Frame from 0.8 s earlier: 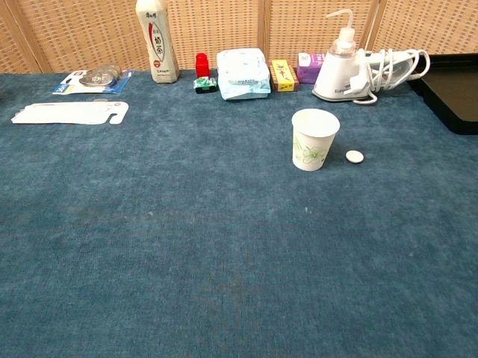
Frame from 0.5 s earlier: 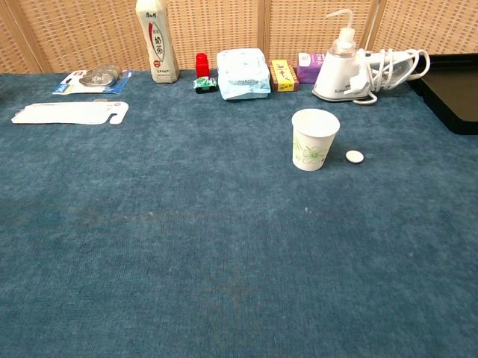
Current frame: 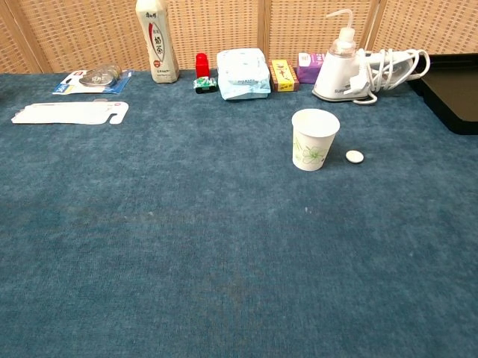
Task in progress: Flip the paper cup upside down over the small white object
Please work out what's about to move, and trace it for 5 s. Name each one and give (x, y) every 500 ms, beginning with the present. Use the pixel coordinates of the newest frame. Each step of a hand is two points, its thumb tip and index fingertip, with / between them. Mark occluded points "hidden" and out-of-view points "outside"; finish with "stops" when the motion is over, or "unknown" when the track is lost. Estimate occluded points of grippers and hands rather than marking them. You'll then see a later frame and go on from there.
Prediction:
white paper cup: (313, 139) (313, 139) (313, 139) (313, 139) (313, 139) (314, 141) (310, 138) (305, 142) (311, 154) (336, 157) (333, 154)
robot hand: outside outside (362, 145)/(333, 91) (334, 148)/(308, 98) (319, 148)/(297, 104) (319, 147)/(301, 111) (315, 142)/(303, 110) (311, 144)/(306, 114) (324, 155)/(314, 121) (355, 147)/(332, 101) (341, 159)/(313, 117)

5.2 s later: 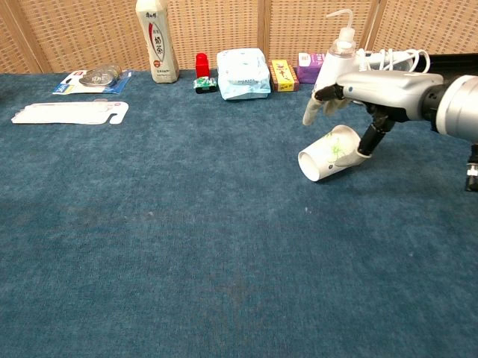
white paper cup: (332, 153) (332, 154) (332, 154) (331, 152) (327, 143) (333, 131) (348, 129) (357, 134) (362, 136) (371, 144) (371, 144)
robot hand: (335, 163)/(305, 124) (324, 165)/(294, 131) (332, 175)/(302, 146) (328, 170)/(304, 145) (319, 150)/(306, 125) (325, 129)/(317, 105) (340, 125)/(336, 102) (351, 130)/(344, 107) (360, 131)/(346, 109) (373, 122)/(353, 92) (415, 92)/(406, 54)

